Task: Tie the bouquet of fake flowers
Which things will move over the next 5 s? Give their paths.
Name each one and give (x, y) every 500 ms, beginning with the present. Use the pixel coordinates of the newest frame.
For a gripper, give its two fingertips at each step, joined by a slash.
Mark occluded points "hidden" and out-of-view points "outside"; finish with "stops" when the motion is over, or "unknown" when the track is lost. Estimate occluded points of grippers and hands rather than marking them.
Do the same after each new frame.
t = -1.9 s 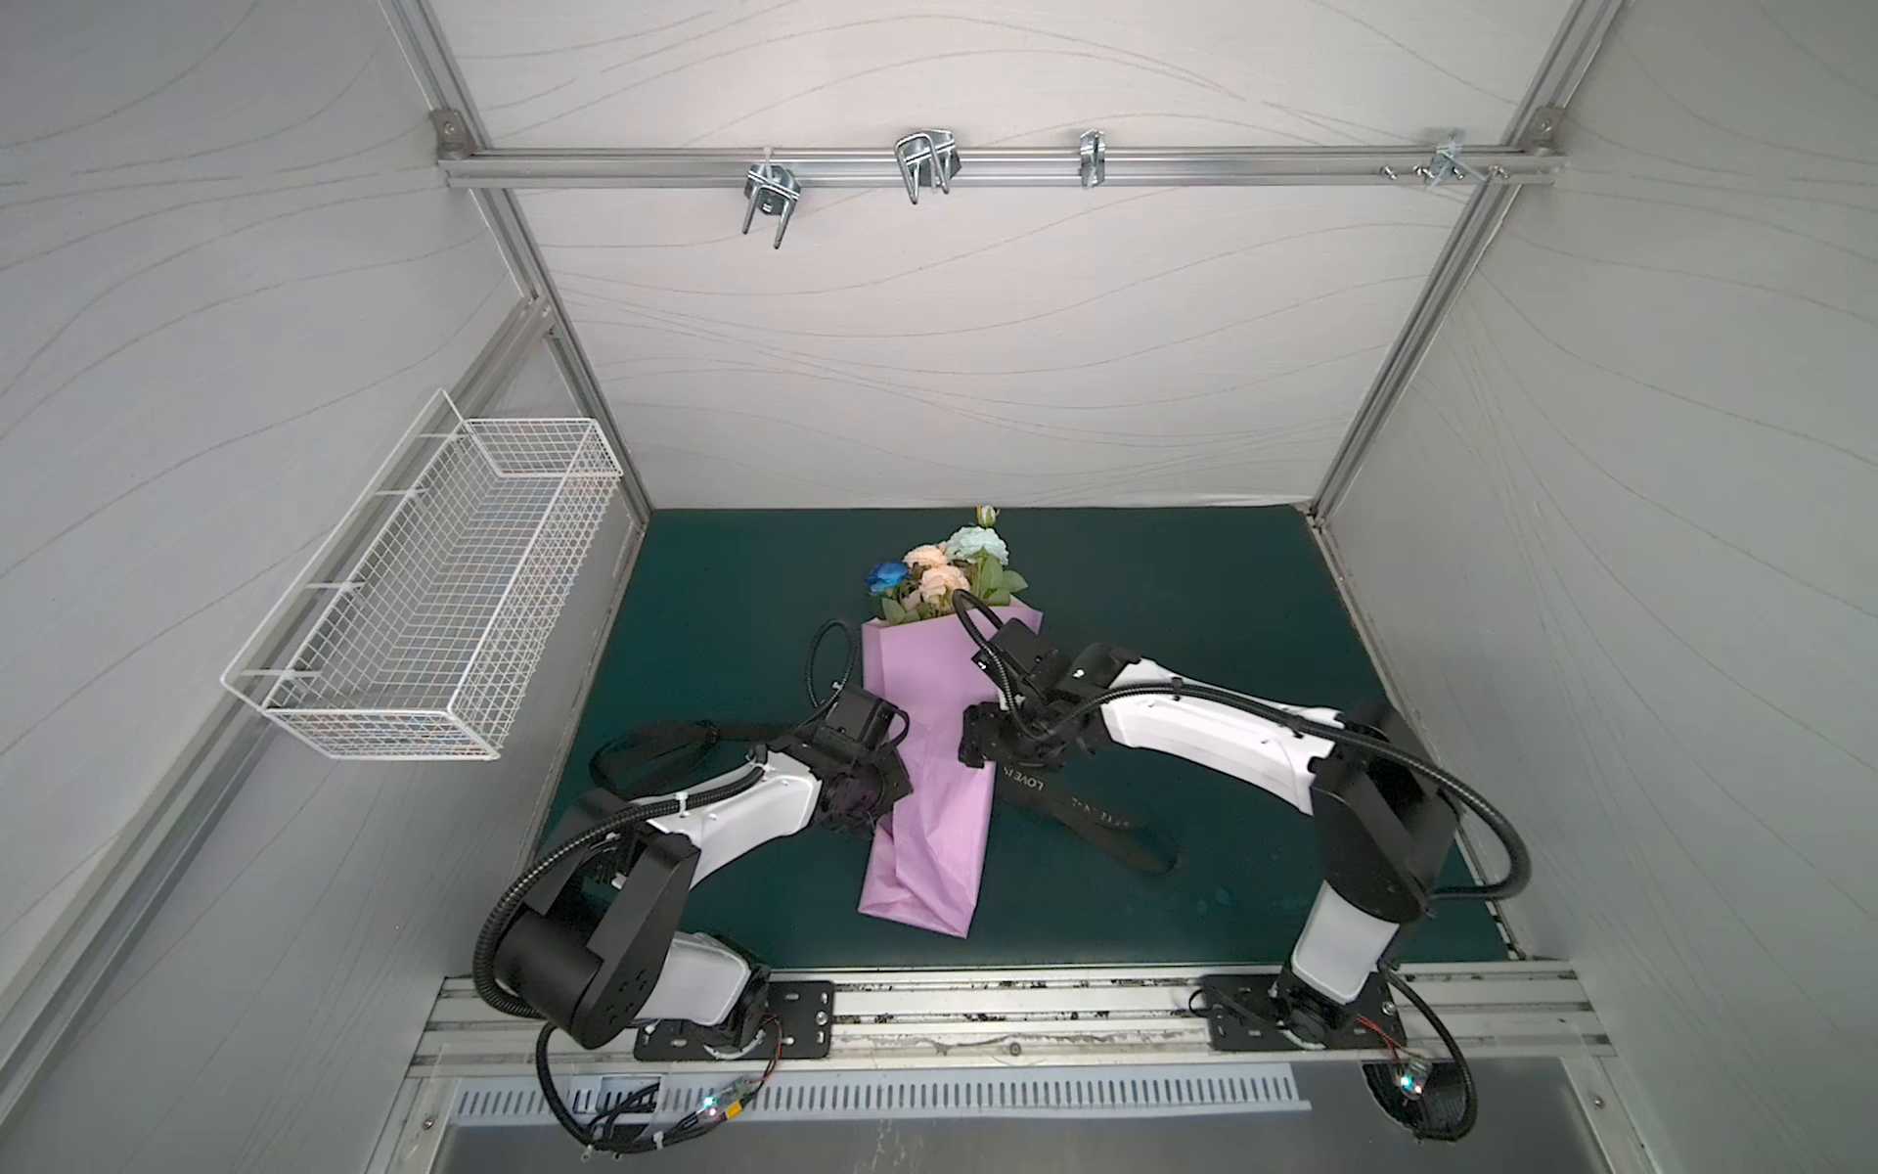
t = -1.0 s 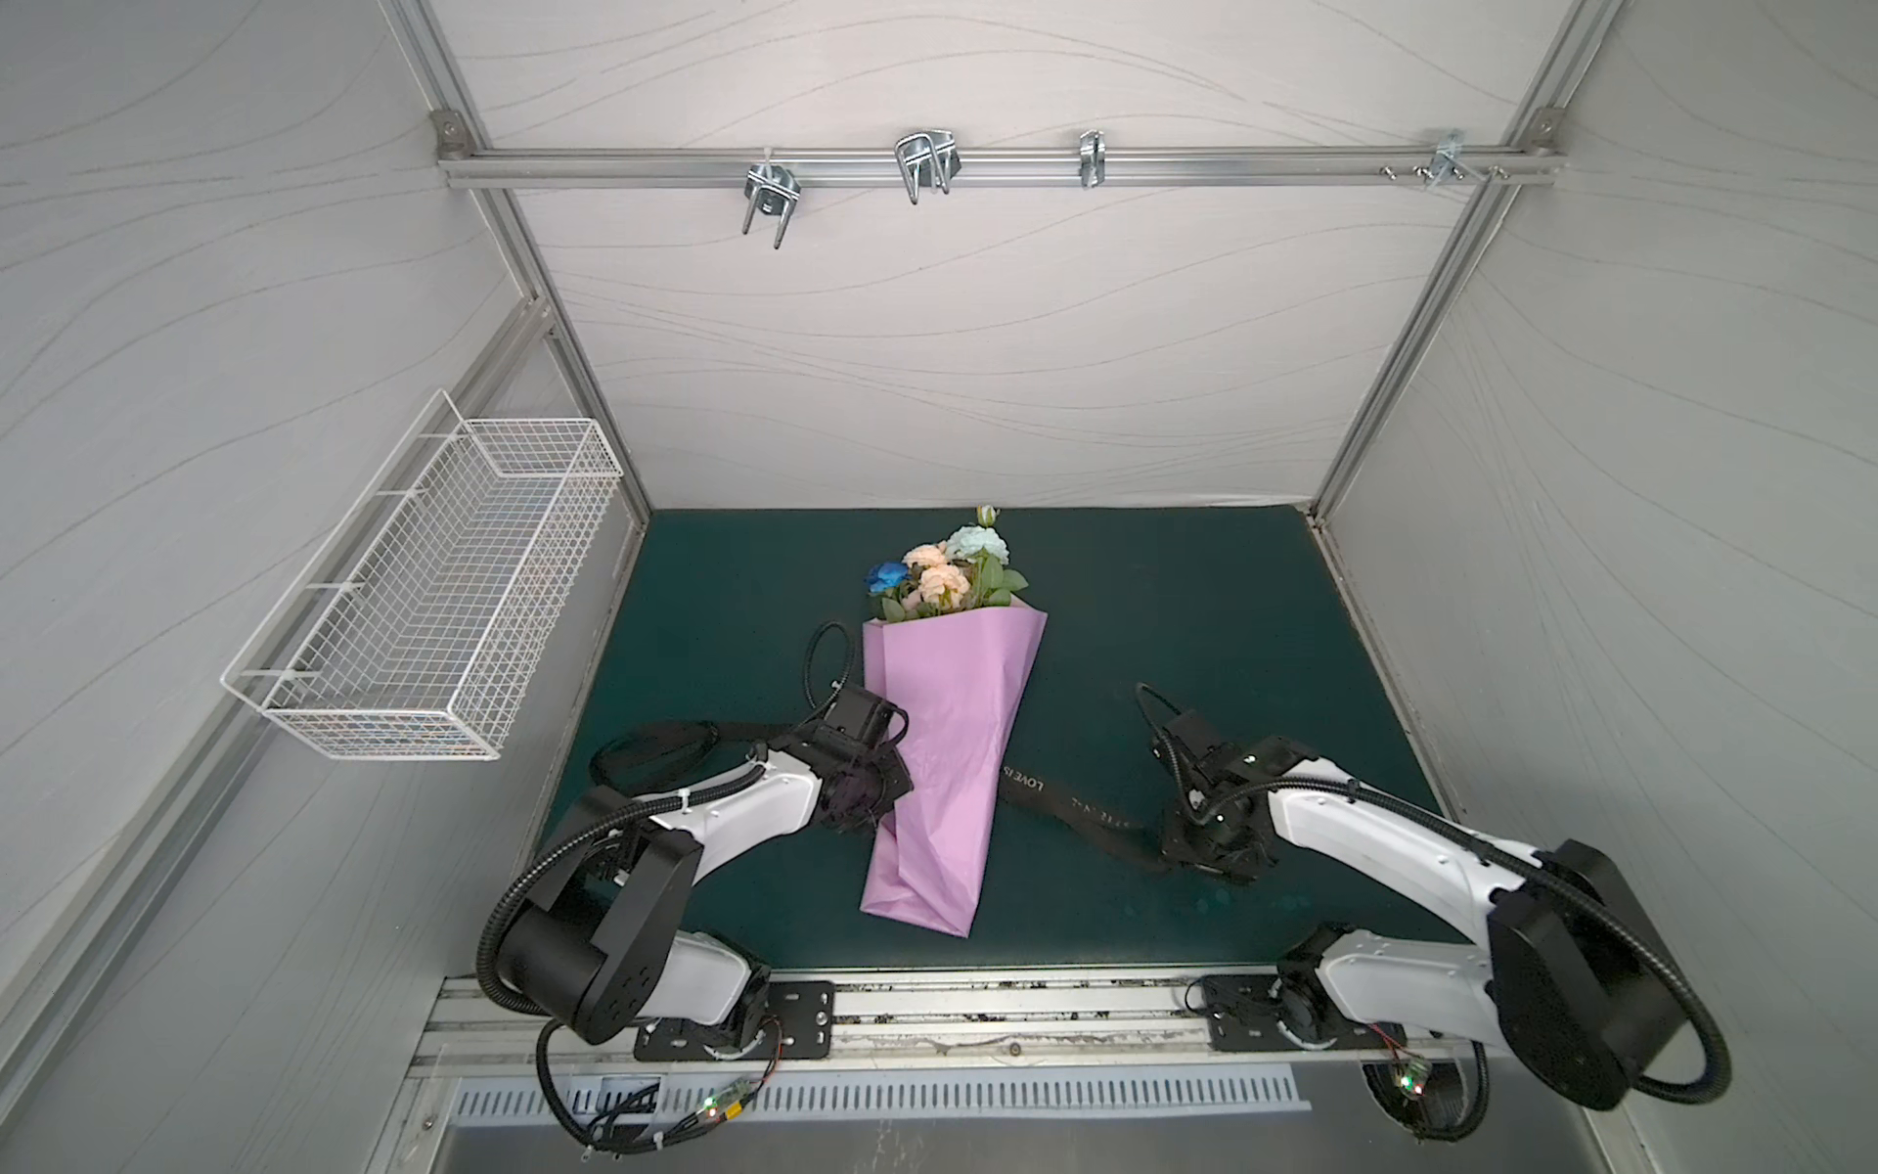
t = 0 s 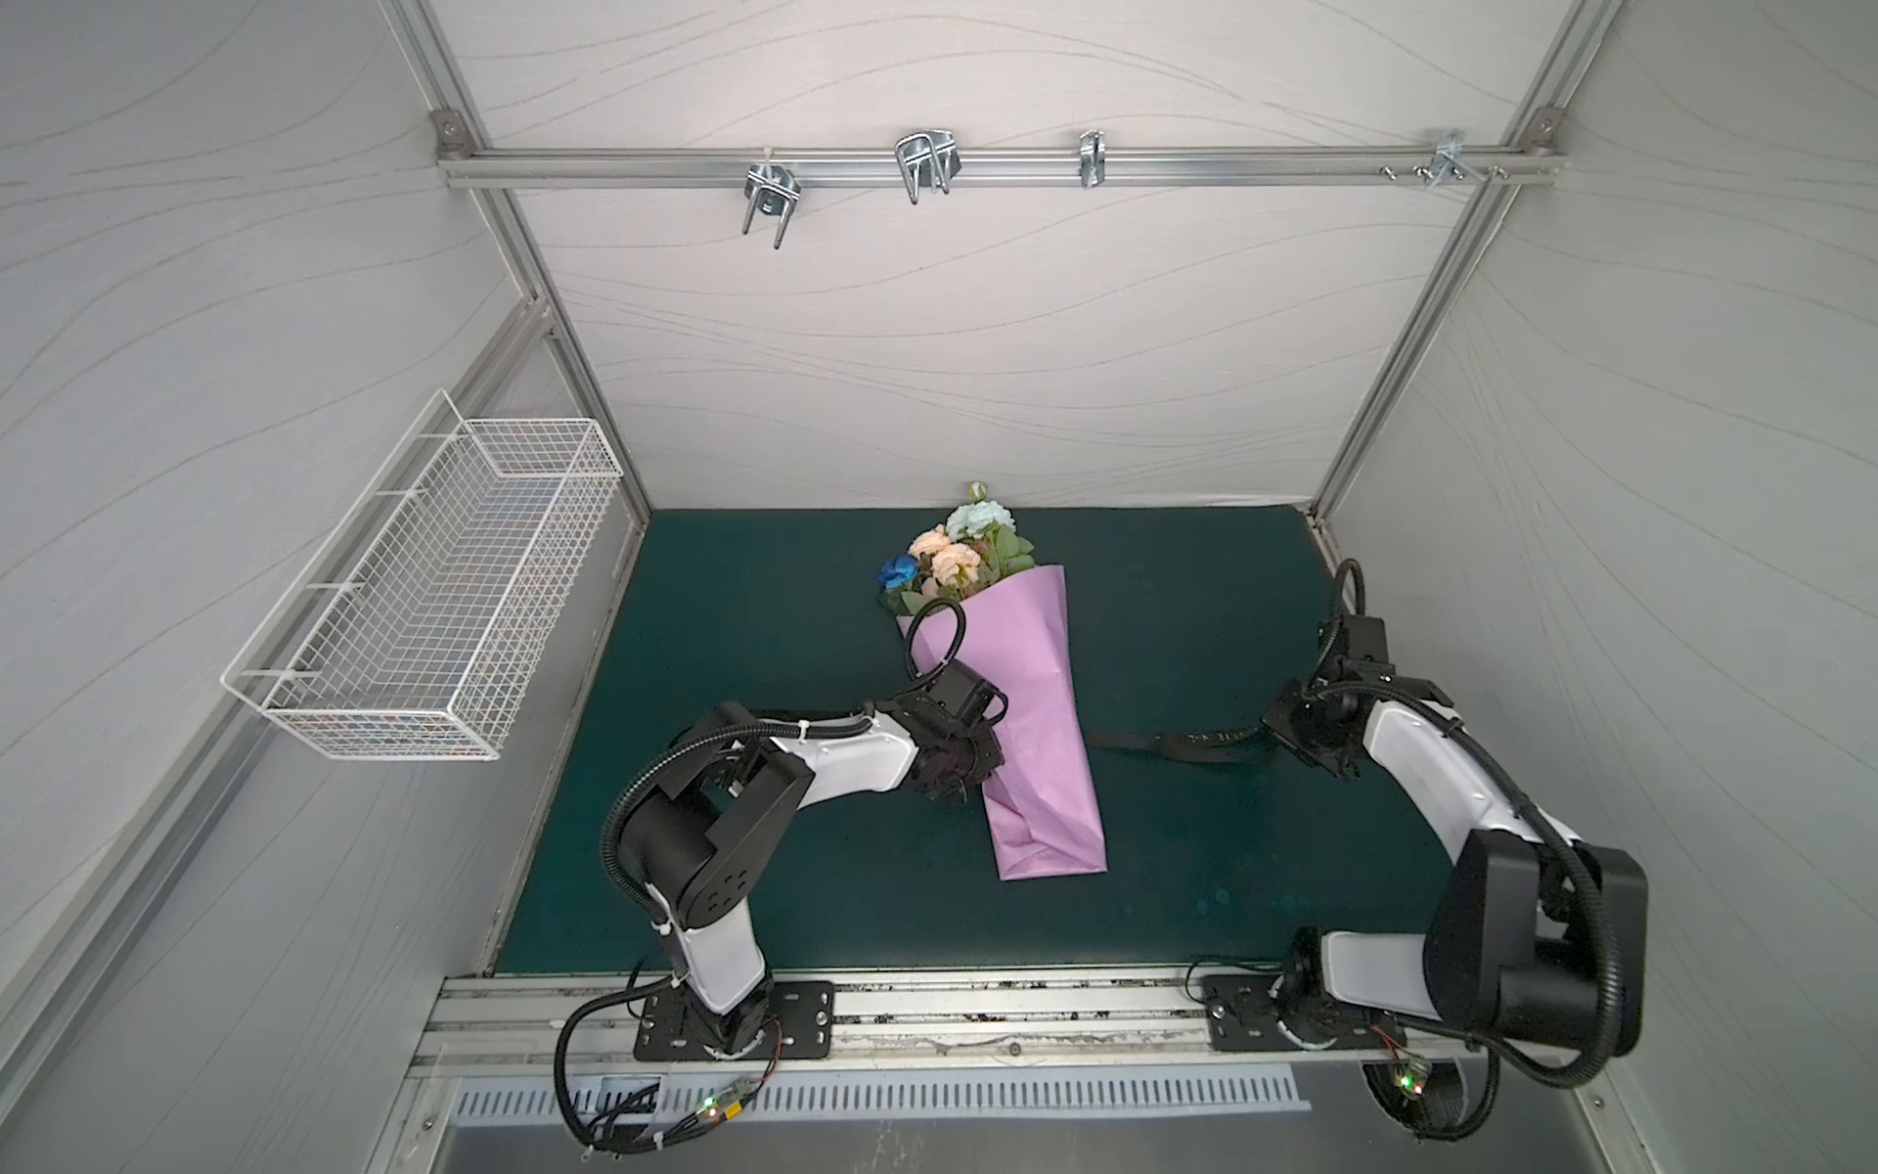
robot's left gripper: (984, 765)/(985, 764) (980, 775)/(981, 775) (977, 781)/(978, 781) (978, 782)/(978, 782) (978, 785)/(979, 785) (968, 788)/(991, 784) (846, 767)/(882, 756) (770, 783)/(814, 755) (770, 736)/(818, 718) (788, 754)/(815, 749) (788, 676)/(788, 676)
robot's right gripper: (1276, 732)/(1288, 741) (1275, 732)/(1295, 747) (1227, 727)/(1245, 741) (1224, 734)/(1245, 751) (1280, 705)/(1281, 705) (1315, 664)/(1316, 665) (1294, 667)/(1294, 667) (1267, 665)/(1268, 666) stops

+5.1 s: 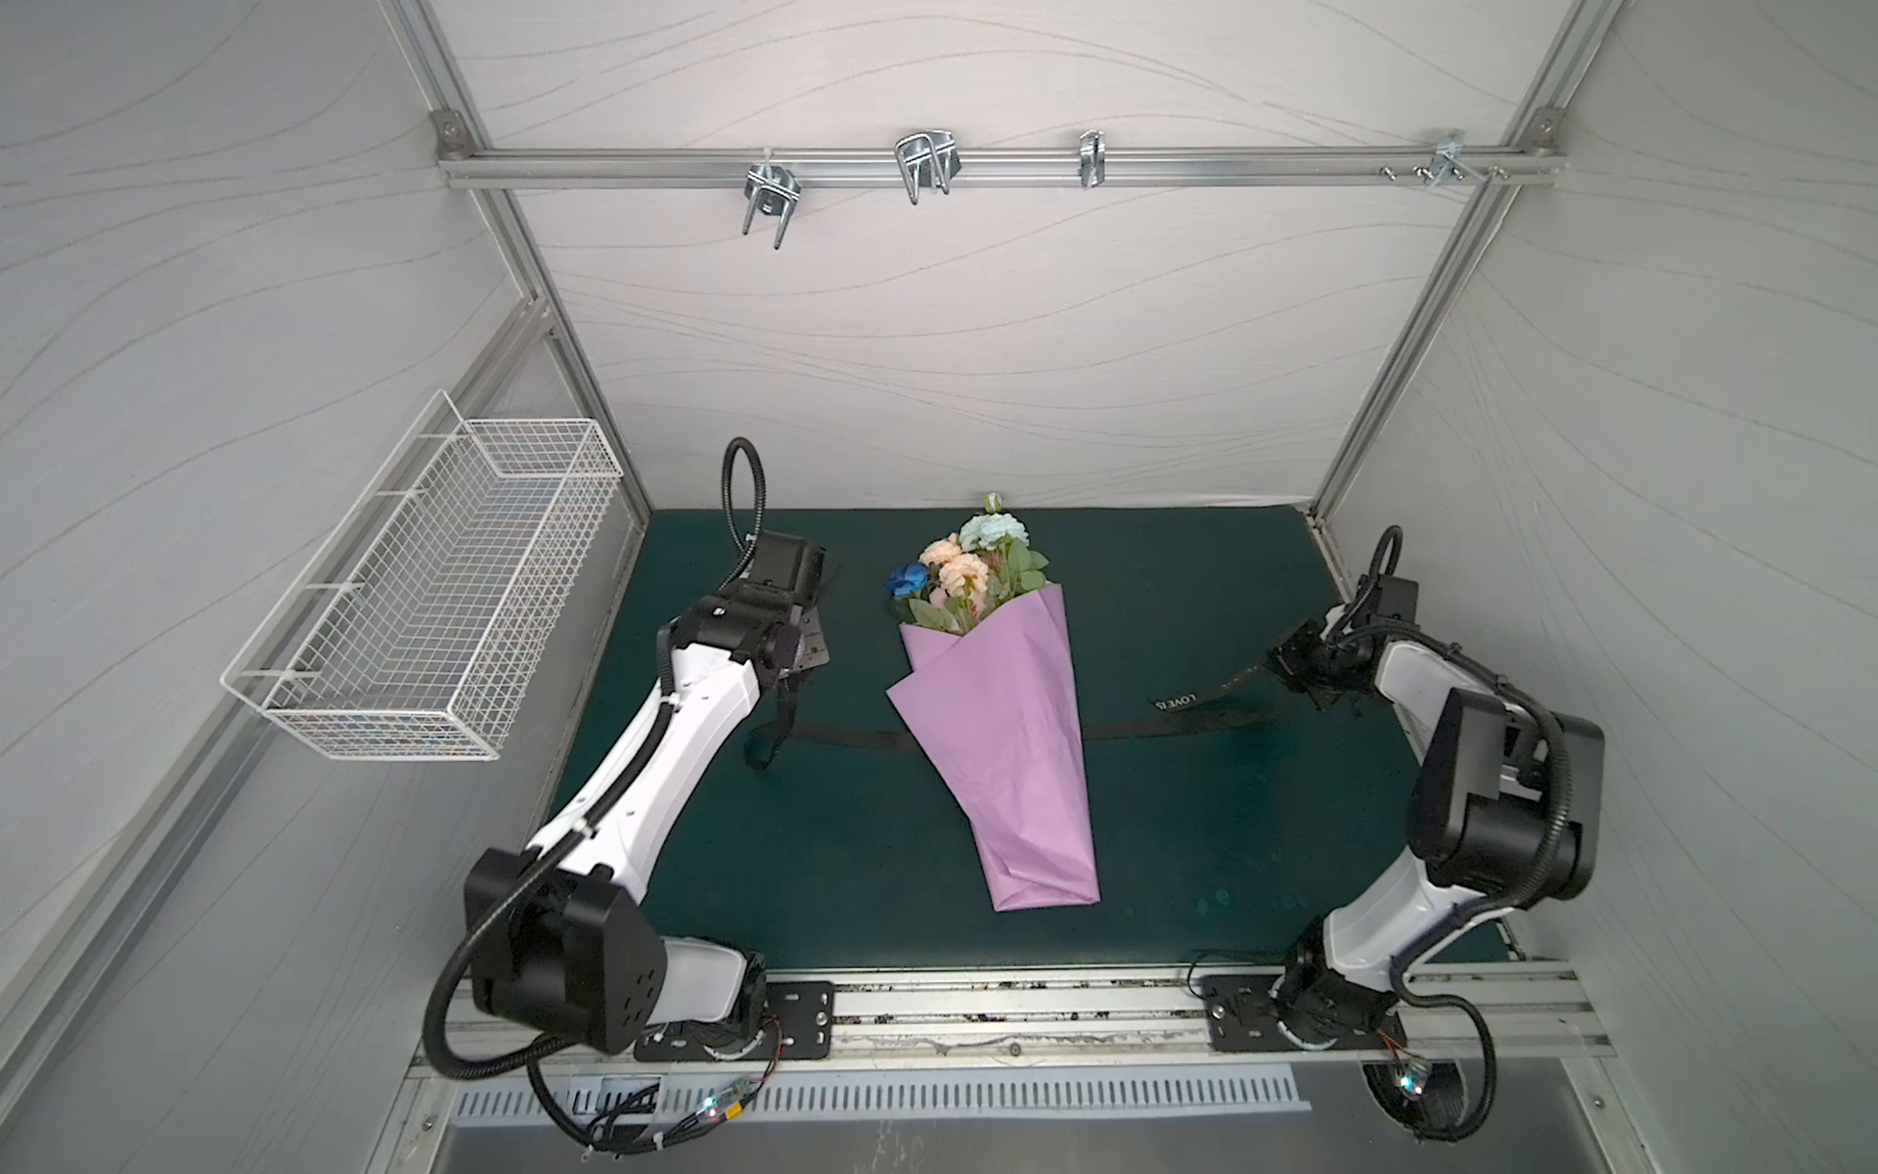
black printed ribbon: (992, 734) (1009, 734) (1011, 719) (1024, 695) (994, 678) (936, 643) (916, 699) (916, 722) stops
robot's left gripper: (777, 645)/(778, 645) (787, 556)/(788, 556) (827, 562)/(828, 561) (848, 550)/(849, 550) (882, 537)/(882, 537) (889, 536)/(890, 536) (885, 558)/(885, 557) (883, 570)/(883, 570) (858, 567)/(859, 567) stops
robot's right gripper: (1261, 661)/(1262, 661) (1257, 574)/(1257, 575) (1219, 528)/(1219, 528) (1243, 461)/(1244, 462) (1146, 483)/(1147, 483) (893, 545)/(893, 545) (821, 690)/(831, 690) (921, 643)/(943, 647) (905, 798)/(928, 783) (848, 834)/(879, 804) (856, 798)/(856, 797)

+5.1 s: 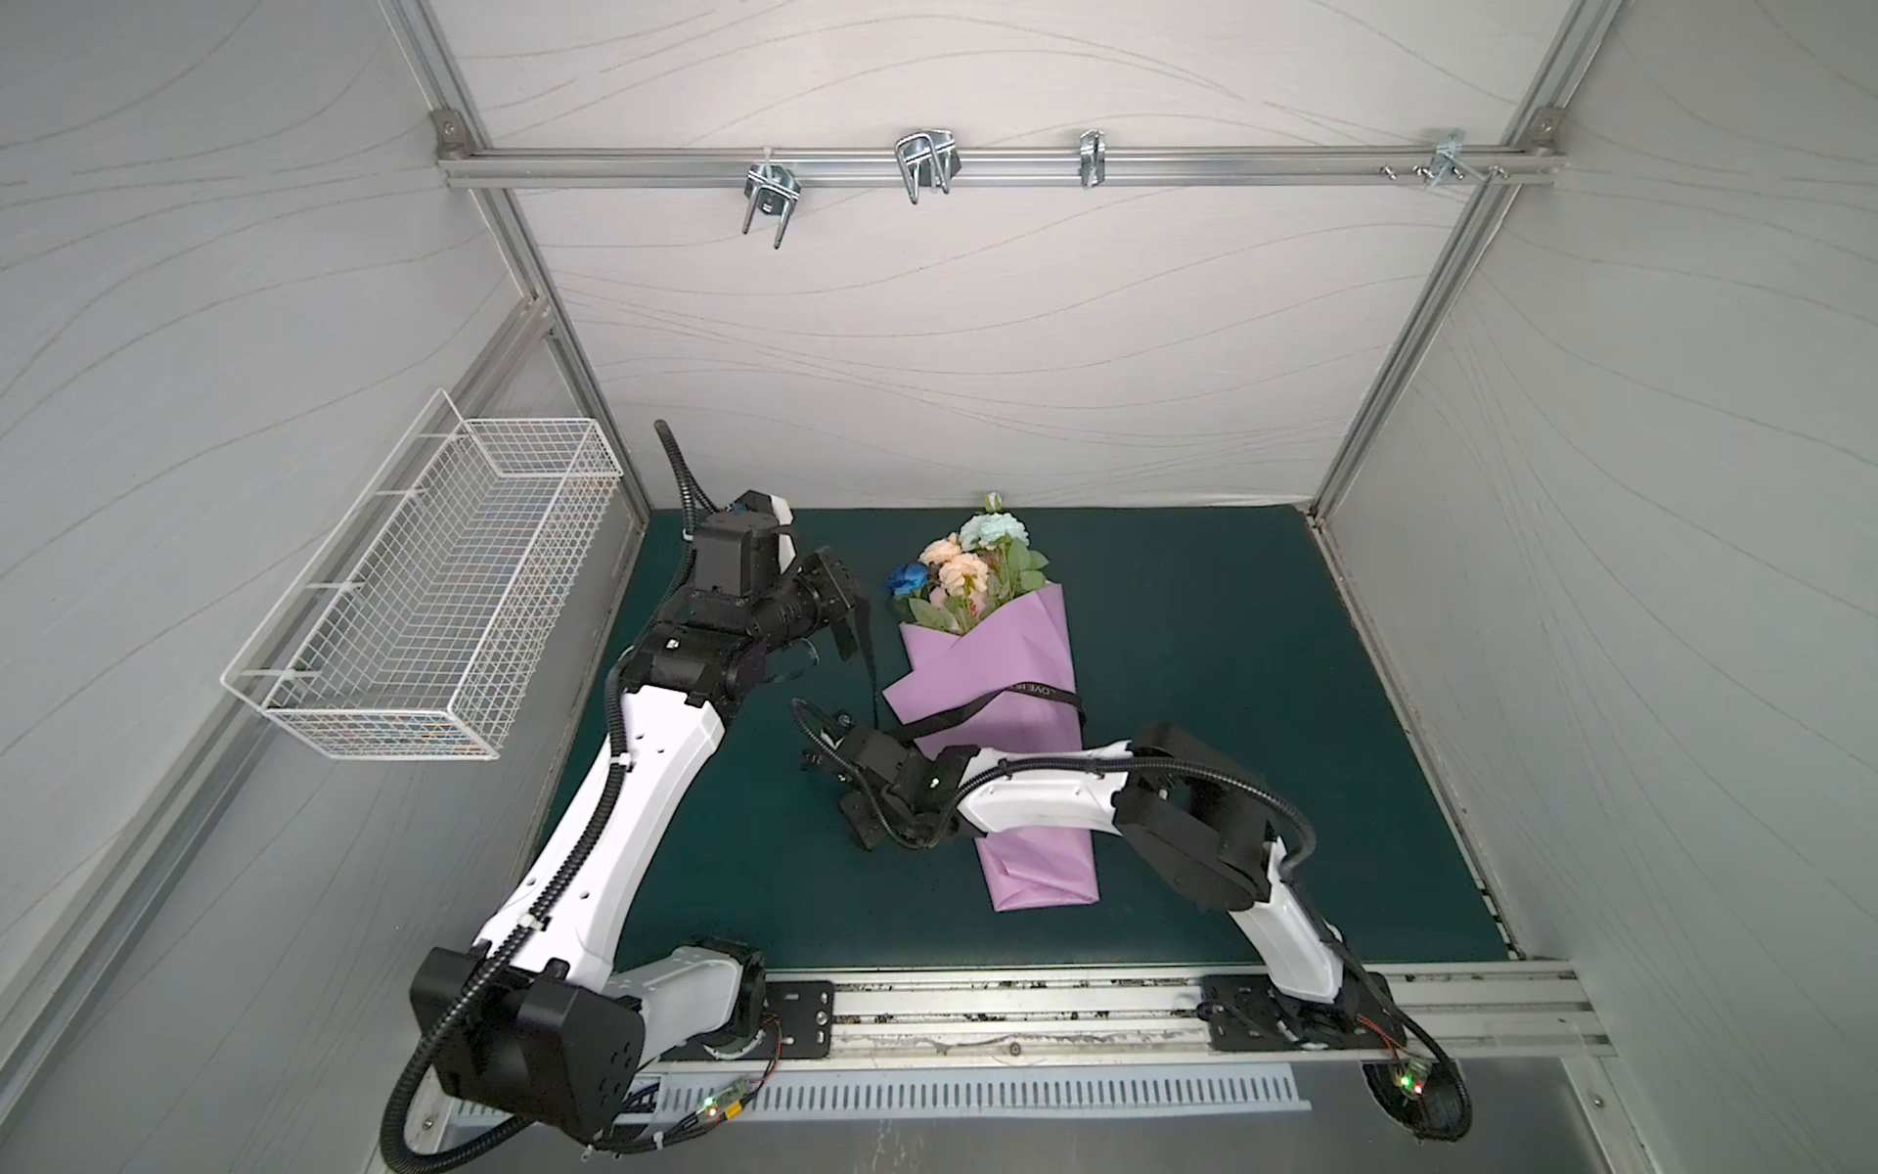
black printed ribbon: (916, 722) (920, 729) (923, 746) stops
robot's left gripper: (848, 575)/(849, 575) (835, 605)/(836, 605) (803, 723)/(803, 722) (751, 787)/(800, 741) (885, 710)/(932, 708) (889, 740)/(933, 743) (916, 725)/(917, 725) (931, 703)/(932, 703) (959, 722)/(960, 722) (965, 726)/(966, 726) (931, 727)/(955, 716)
robot's right gripper: (857, 797)/(858, 796) (936, 779)/(937, 778) (1026, 760)/(1027, 760) (1008, 752)/(1009, 752) (1018, 759)/(1019, 758) (1020, 759)/(1021, 758) (1009, 763)/(1010, 763) (988, 749)/(989, 749) (974, 715)/(975, 715) (956, 706)/(957, 707) (938, 686)/(939, 686)

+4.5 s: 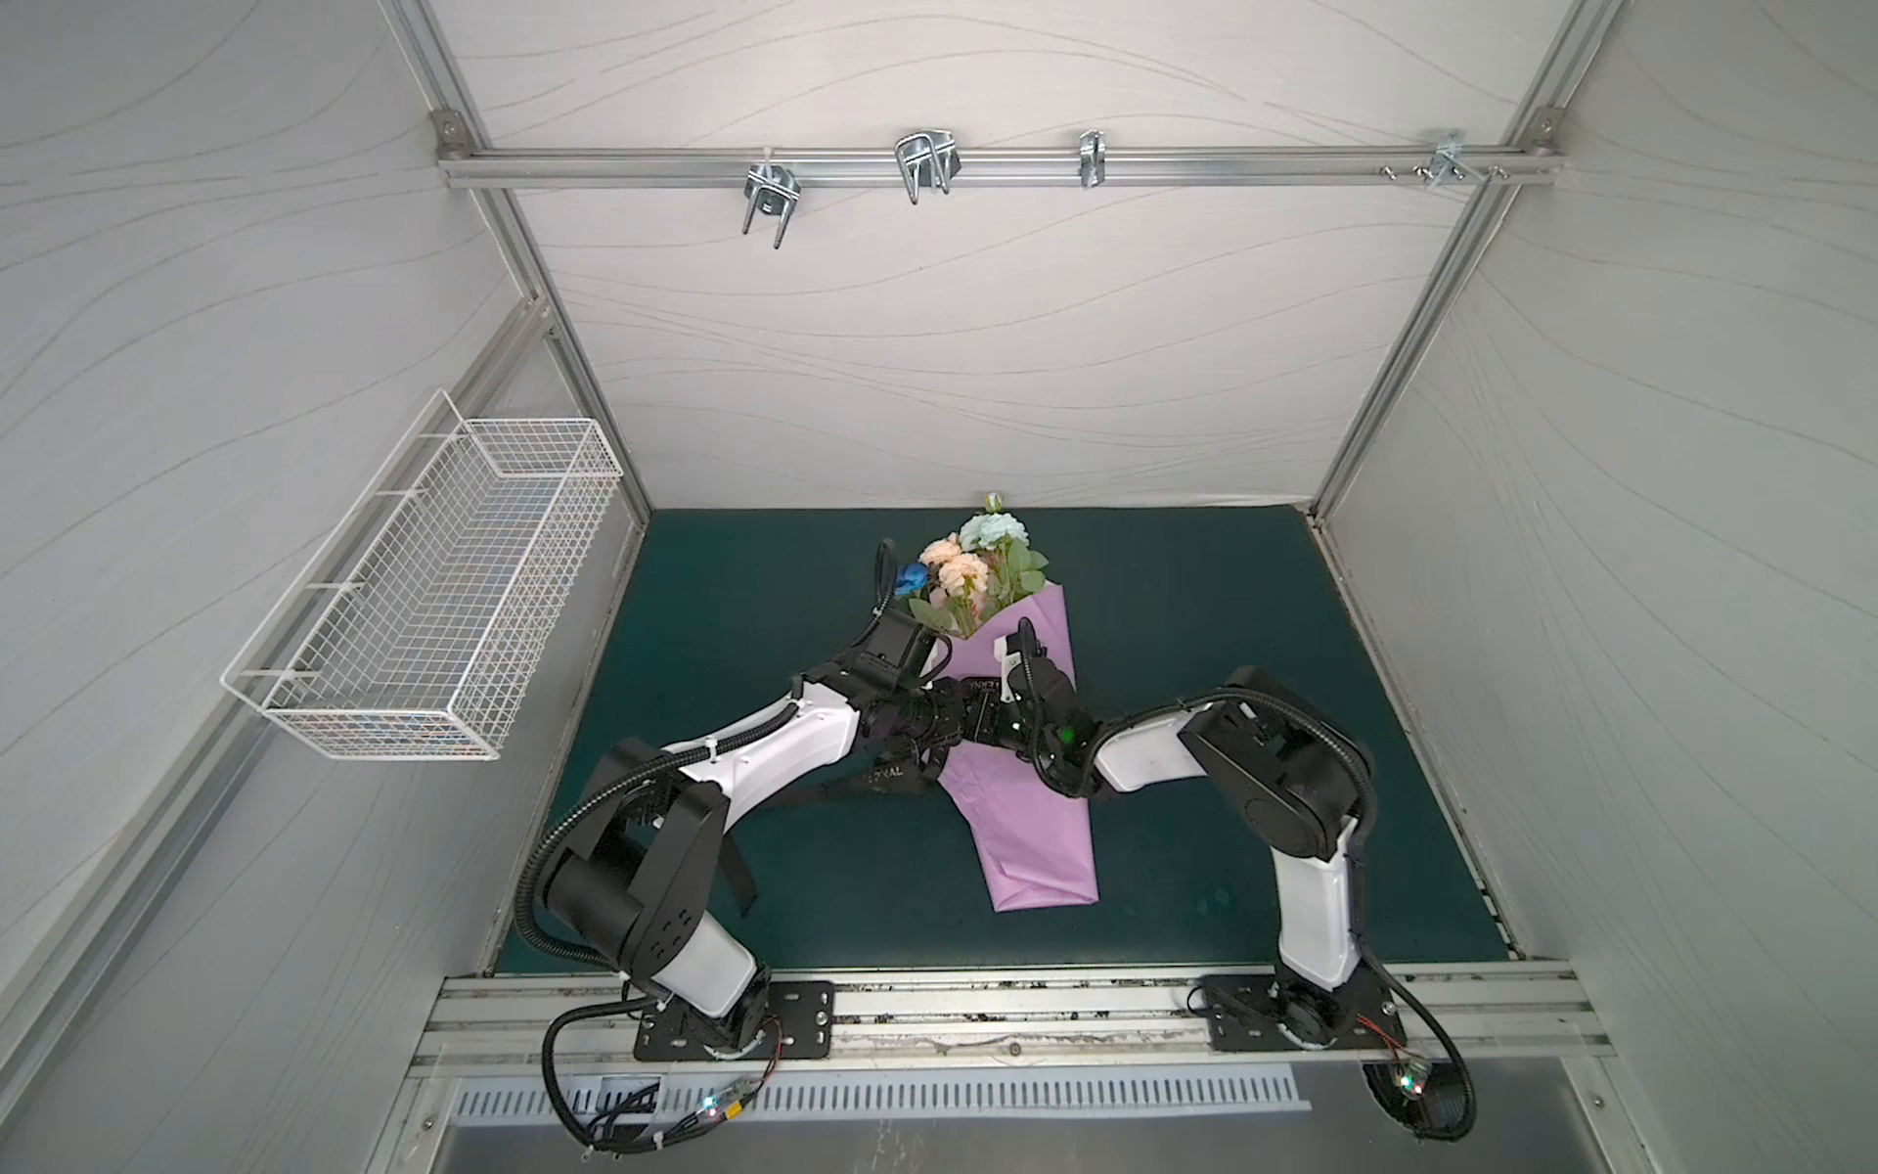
robot's left gripper: (964, 726)/(964, 726) (928, 726)/(954, 713) (884, 711)/(916, 698) (876, 689)/(911, 686) (902, 698)/(921, 698) (937, 678)/(938, 678) (962, 719)/(962, 719) (965, 735)/(975, 733) (912, 693)/(945, 681) (896, 647)/(935, 650) (916, 647)/(946, 660)
robot's right gripper: (954, 706)/(955, 706) (937, 685)/(938, 685) (933, 679)/(934, 679) (960, 702)/(961, 702) (967, 722)/(968, 723) (962, 717)/(963, 717) (956, 678)/(956, 678) (934, 645)/(934, 645) (932, 644)/(932, 644) (947, 656)/(947, 657) (947, 658)/(948, 658)

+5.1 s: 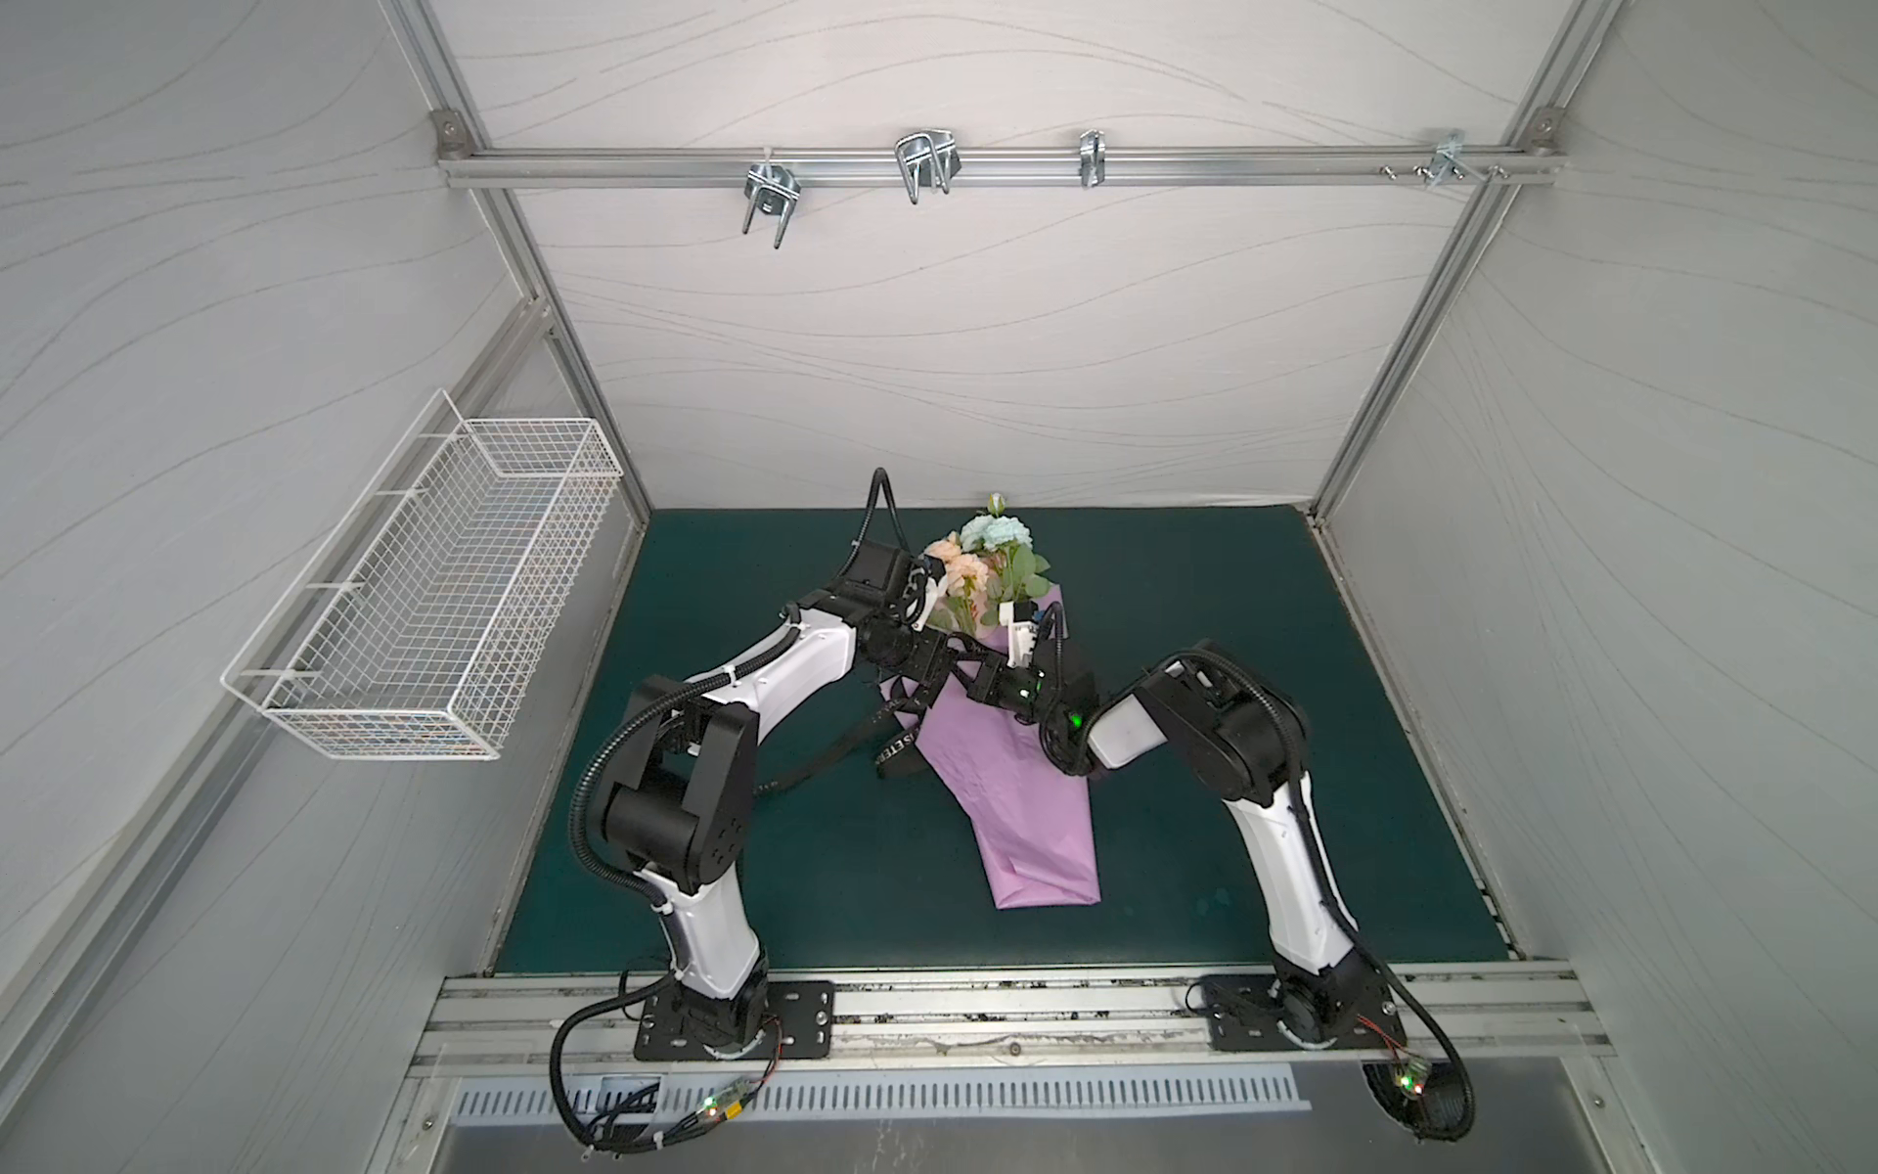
robot's left gripper: (917, 649)/(947, 661) (928, 651)/(939, 656) (936, 655)/(938, 656) (958, 655)/(958, 655) (959, 685)/(960, 685) (986, 697)/(987, 697) (1016, 751)/(1026, 760) (985, 686)/(1025, 706) (951, 667)/(984, 668) (950, 679)/(985, 675) (959, 668)/(959, 668)
robot's right gripper: (948, 658)/(948, 658) (950, 659)/(950, 659) (950, 660)/(951, 660) (954, 661)/(954, 661) (963, 656)/(975, 660) (1028, 685)/(1043, 689) (1101, 682)/(1121, 688) (1115, 688)/(1136, 692) (1107, 711)/(1130, 711) (1069, 741)/(1097, 734) (926, 799)/(947, 772)

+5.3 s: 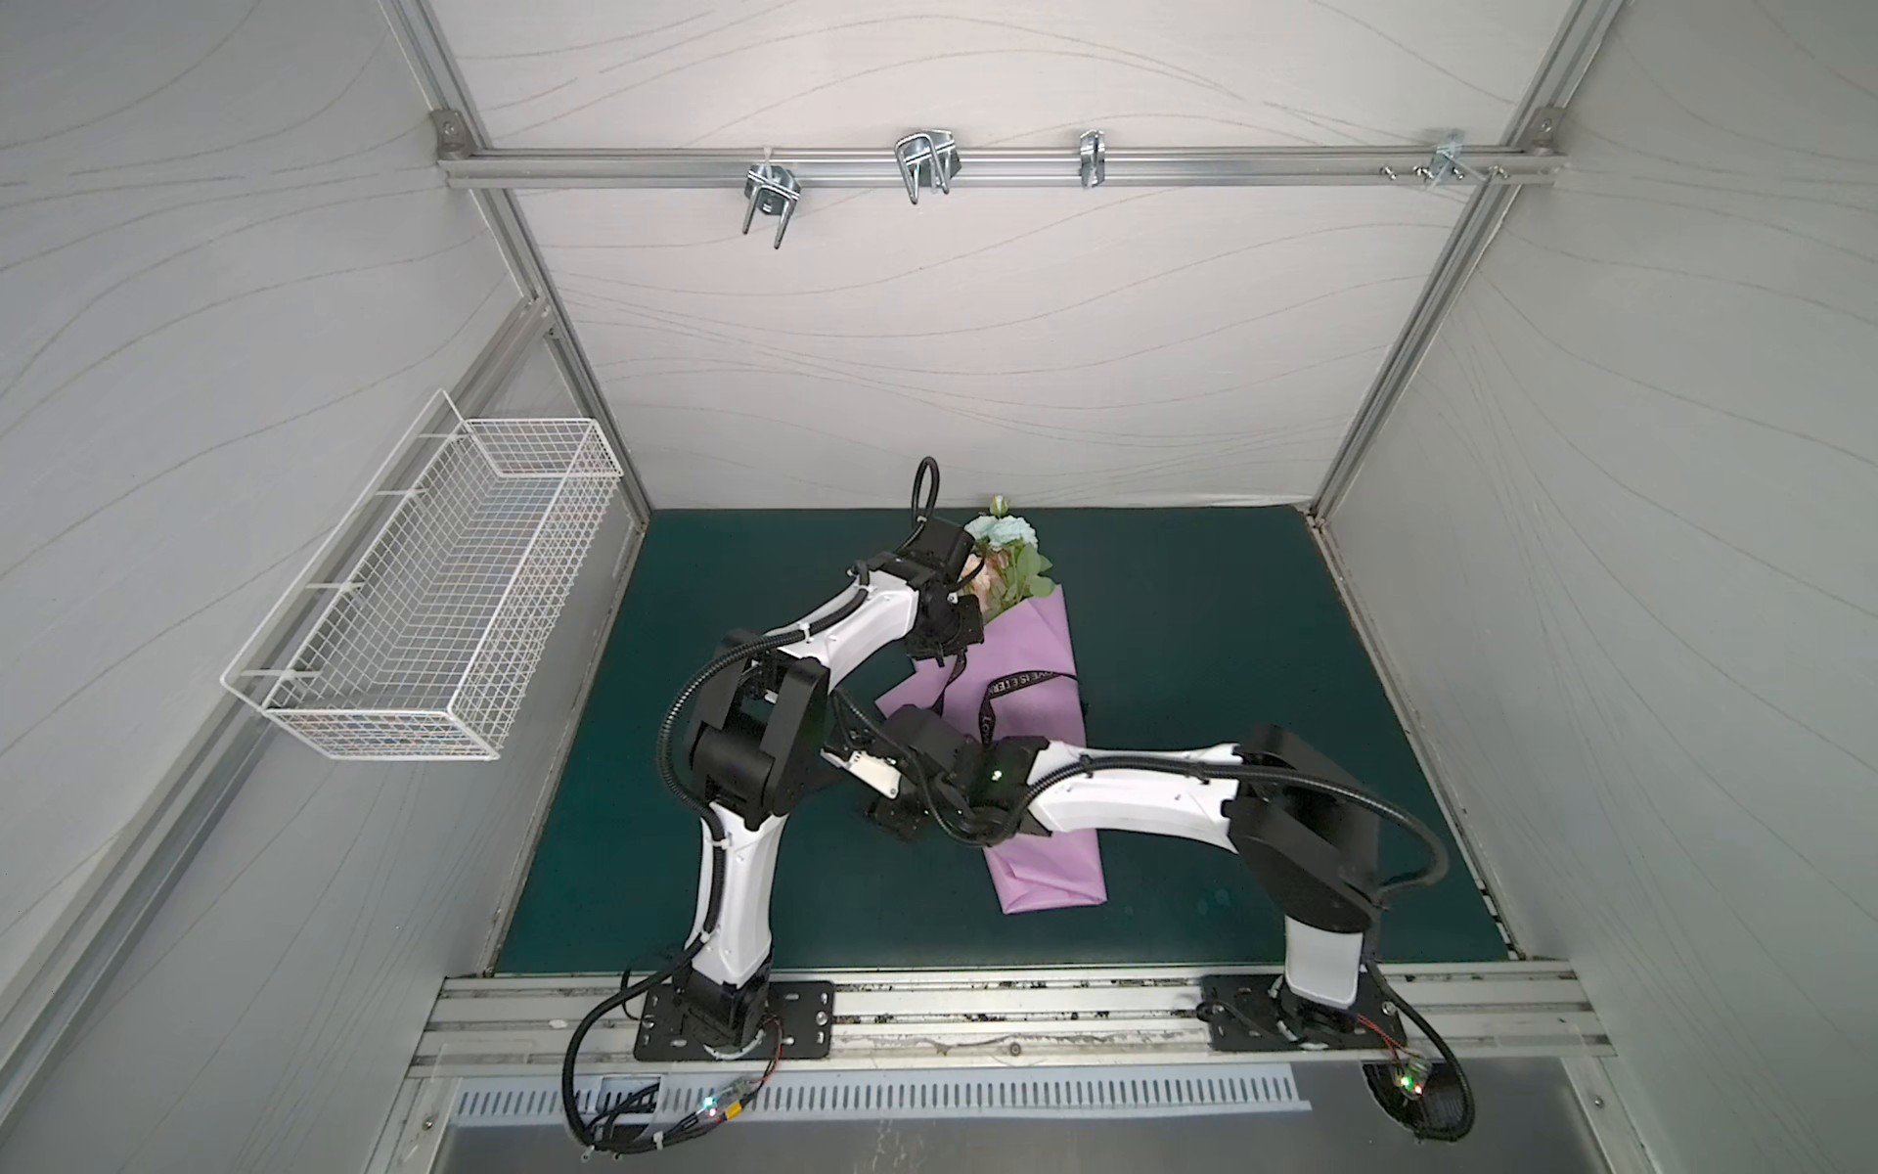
black printed ribbon: (939, 728) (934, 722) (933, 722) (933, 722) (933, 730) (943, 741) (980, 725) (994, 732) stops
robot's left gripper: (965, 645)/(965, 645) (963, 650)/(964, 650) (970, 655)/(970, 655) (968, 661)/(969, 661) (964, 658)/(964, 658) (950, 637)/(951, 637) (899, 644)/(900, 644) (851, 704)/(852, 704) (803, 729)/(804, 729) (731, 777)/(731, 777) (654, 806)/(654, 805)
robot's right gripper: (858, 808)/(878, 767) (847, 799)/(857, 752) (843, 792)/(847, 743) (846, 793)/(846, 768) (870, 820)/(870, 820) (917, 842)/(917, 841) (1045, 738)/(1046, 737) (1159, 690)/(1160, 690) (1209, 704)/(1210, 705) (1227, 695)/(1228, 696) (1219, 716)/(1220, 717)

